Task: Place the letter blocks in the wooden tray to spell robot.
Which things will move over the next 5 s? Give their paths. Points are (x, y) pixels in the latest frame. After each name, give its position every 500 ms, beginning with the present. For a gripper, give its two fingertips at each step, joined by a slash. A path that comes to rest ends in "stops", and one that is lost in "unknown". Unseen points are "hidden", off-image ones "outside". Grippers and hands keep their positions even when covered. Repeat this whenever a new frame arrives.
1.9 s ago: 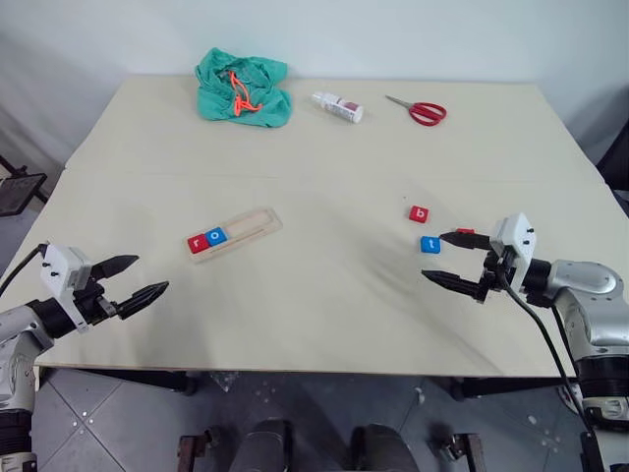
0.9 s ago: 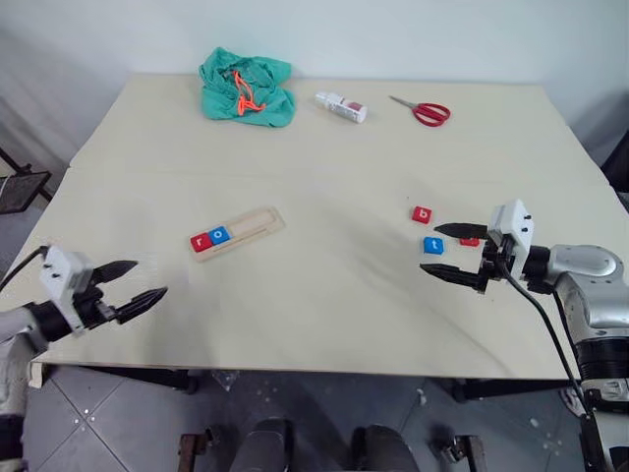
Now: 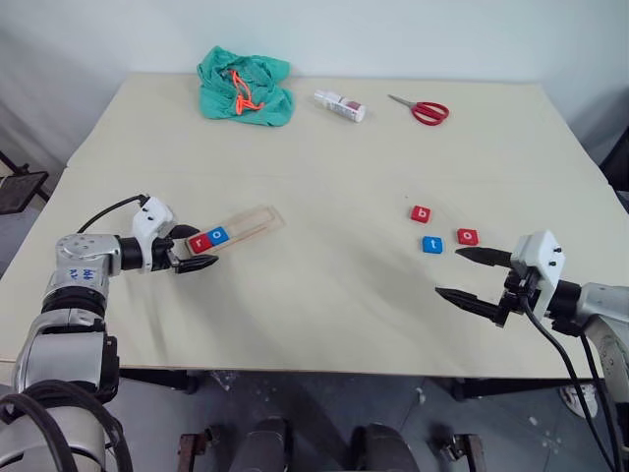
wooden tray: (237, 233) (237, 228) (267, 247) (325, 276) (355, 298) (356, 304) (355, 304) (352, 304) (352, 304) (349, 304) (344, 304)
red letter r block: (200, 243) (206, 239) (232, 254) (286, 277) (313, 293) (316, 297) (315, 297) (312, 297) (312, 297) (308, 298) (303, 299)
blue letter o block: (217, 235) (223, 231) (251, 248) (306, 273) (335, 293) (336, 298) (335, 298) (333, 298) (332, 298) (329, 299) (324, 299)
left gripper: (200, 230)/(219, 258) (201, 229)/(220, 255) (232, 243)/(243, 272) (290, 264)/(295, 297) (320, 278)/(321, 316) (319, 282)/(319, 323) (300, 260)/(301, 306) (293, 268)/(295, 315) (287, 268)/(289, 315) stops
right gripper: (455, 251)/(435, 288) (461, 246)/(439, 283) (462, 240)/(440, 278) (461, 267)/(446, 308) (461, 276)/(447, 318) (462, 269)/(446, 310) (482, 249)/(446, 271) (486, 251)/(445, 267) (483, 234)/(441, 249) (448, 209)/(414, 220) (424, 200)/(395, 209)

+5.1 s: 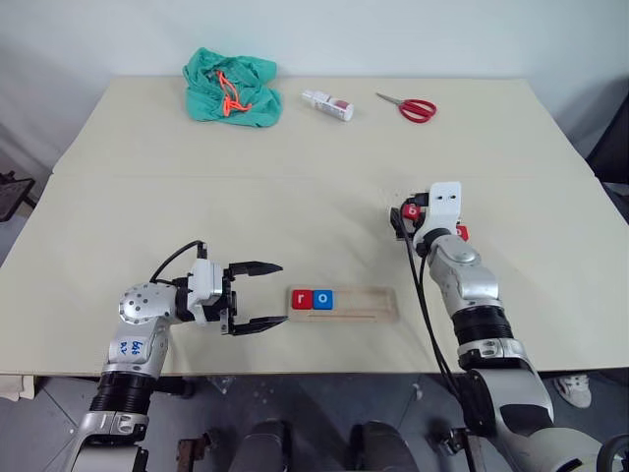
red letter b block: (411, 211) (411, 211) (411, 217) (415, 215) (413, 216) (420, 213) (420, 214) (426, 212) (432, 209) stops
right gripper: (421, 200)/(392, 208) (415, 204)/(399, 213) (424, 204)/(410, 213) (432, 203)/(399, 213) (426, 208)/(403, 222) (429, 206)/(412, 218) (432, 203)/(402, 217) (435, 201)/(403, 212) (438, 199)/(403, 207) (441, 200)/(406, 206) (444, 201)/(411, 205)

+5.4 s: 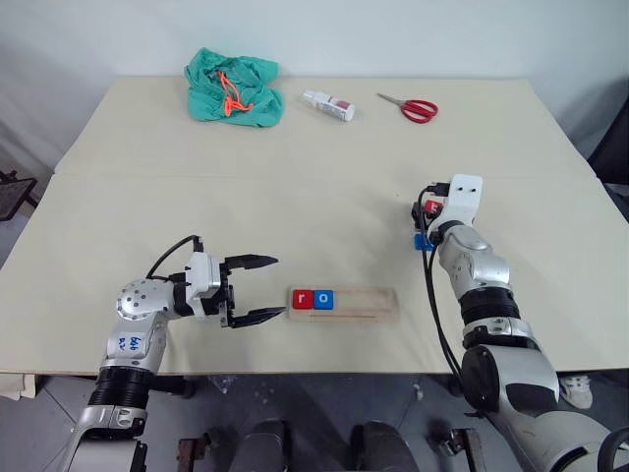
red letter b block: (433, 207) (443, 226) (456, 249) (455, 288) (443, 301) (439, 309) (440, 309) (441, 310) (441, 309) (432, 299) (385, 295)
left gripper: (278, 260)/(286, 308) (277, 266)/(282, 315) (275, 274)/(278, 324) (274, 275)/(277, 325) (275, 276)/(277, 326) (274, 276)/(276, 327) (271, 279)/(272, 330) (269, 283)/(268, 334) (263, 282)/(264, 334) (262, 281)/(264, 333) (270, 280)/(271, 332)
right gripper: (447, 203)/(415, 204) (454, 221)/(431, 225) (467, 243)/(445, 249) (466, 283)/(441, 286) (454, 295)/(426, 297) (452, 296)/(418, 304) (450, 291)/(428, 314) (448, 285)/(438, 324) (439, 287)/(435, 325) (431, 286)/(426, 310) (383, 284)/(380, 306)

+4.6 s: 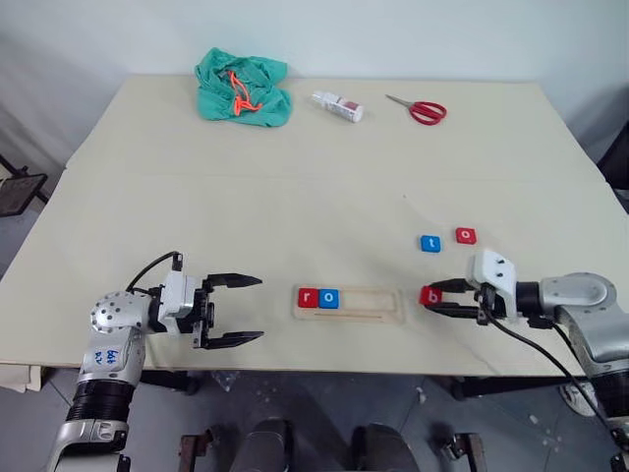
red letter b block: (430, 296) (374, 295) (359, 297) (350, 300) (352, 300) (350, 300) (348, 299) stops
left gripper: (262, 281)/(264, 332) (272, 280)/(273, 331) (278, 282)/(277, 333) (274, 283)/(274, 334) (273, 280)/(273, 331) (262, 272)/(264, 322) (260, 274)/(263, 323) (257, 276)/(262, 325) (259, 270)/(264, 319) (264, 266)/(268, 315) (265, 268)/(267, 318)
right gripper: (429, 285)/(425, 306) (371, 284)/(369, 306) (357, 286)/(354, 308) (346, 289)/(344, 311) (348, 271)/(344, 314) (384, 272)/(375, 300) (375, 279)/(370, 296) (366, 285)/(365, 292) (404, 272)/(390, 283) (464, 271)/(425, 285) (490, 281)/(446, 287)

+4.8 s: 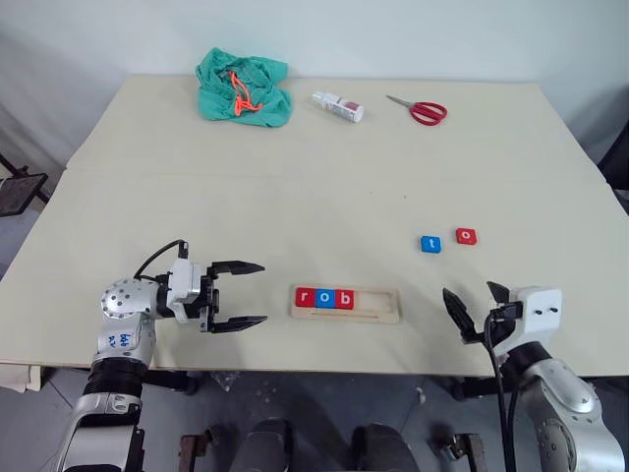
red letter o block: (466, 236) (467, 237) (466, 236) (466, 236) (467, 236) (468, 236) (462, 251) (454, 270) (445, 290) (437, 306) (440, 307)
left gripper: (265, 268)/(267, 318) (265, 268)/(267, 318) (265, 274)/(267, 324) (262, 280)/(267, 331) (261, 278)/(267, 328) (260, 276)/(267, 326) (264, 272)/(270, 322) (264, 273)/(268, 323) (264, 274)/(266, 324) (263, 273)/(264, 324) (258, 275)/(261, 325)
right gripper: (487, 281)/(443, 288) (493, 280)/(450, 286) (489, 228)/(446, 233) (478, 216)/(437, 219) (479, 225)/(446, 228) (479, 228)/(454, 234) (473, 245)/(450, 250) (469, 261)/(442, 273) (464, 277)/(433, 297) (469, 290)/(439, 320) (448, 281)/(432, 318)

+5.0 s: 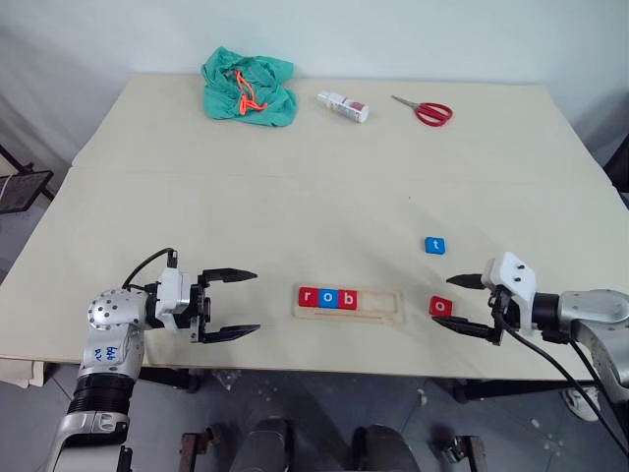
red letter o block: (440, 307) (438, 302) (398, 297) (375, 297) (367, 300) stops
blue letter t block: (434, 245) (433, 245) (433, 245) (433, 245) (432, 245) (433, 245) (431, 244) (430, 244) (430, 243) (436, 268) (440, 302)
left gripper: (258, 275)/(260, 325) (257, 274)/(261, 325) (260, 273)/(265, 325) (263, 274)/(268, 325) (262, 275)/(268, 325) (262, 271)/(270, 320) (268, 266)/(275, 315) (273, 264)/(277, 313) (272, 264)/(277, 314) stops
right gripper: (446, 280)/(431, 318) (438, 291)/(431, 311) (397, 286)/(394, 307) (374, 286)/(371, 309) (365, 284)/(363, 314) (376, 271)/(372, 313) (430, 254)/(404, 278) (456, 240)/(420, 249) (445, 236)/(418, 243) (448, 265)/(426, 271) (453, 297)/(421, 305)

